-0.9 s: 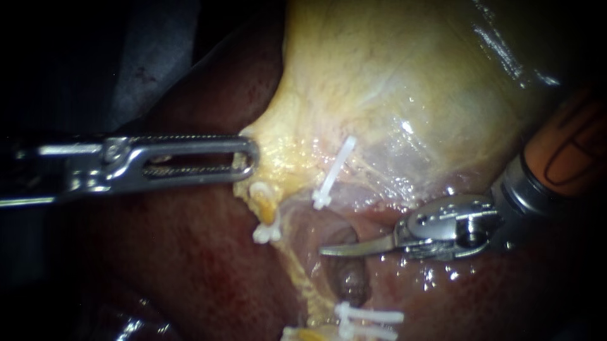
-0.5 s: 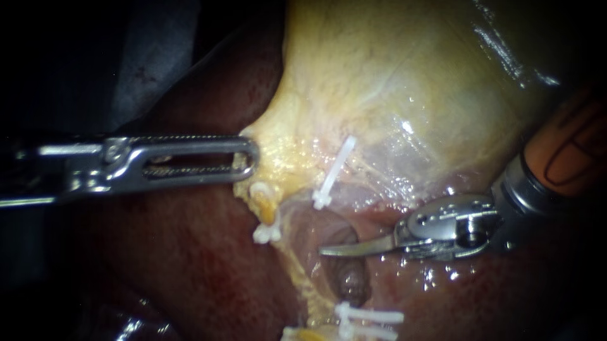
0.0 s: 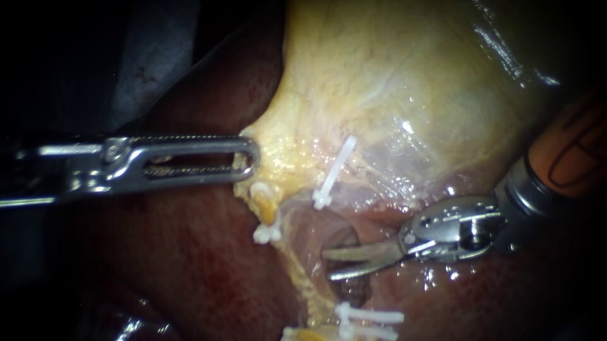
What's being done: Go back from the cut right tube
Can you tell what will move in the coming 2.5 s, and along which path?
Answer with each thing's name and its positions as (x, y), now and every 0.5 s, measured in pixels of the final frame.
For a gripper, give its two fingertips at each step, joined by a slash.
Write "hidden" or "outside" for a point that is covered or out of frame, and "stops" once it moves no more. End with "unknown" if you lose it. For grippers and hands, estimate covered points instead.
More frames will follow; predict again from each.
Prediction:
yellow gallbladder: (402, 99) (402, 99) (402, 99) (402, 99) (408, 100) (418, 100)
left gripper: (257, 157)/(252, 152) (257, 157)/(252, 152) (257, 157)/(252, 151) (257, 156)/(252, 151) (276, 165)/(271, 159) (314, 186)/(309, 179)
right gripper: (322, 254)/(329, 277) (323, 244)/(336, 287) (372, 205)/(390, 259) (416, 164)/(439, 226) (421, 162)/(443, 225) (422, 164)/(445, 226)

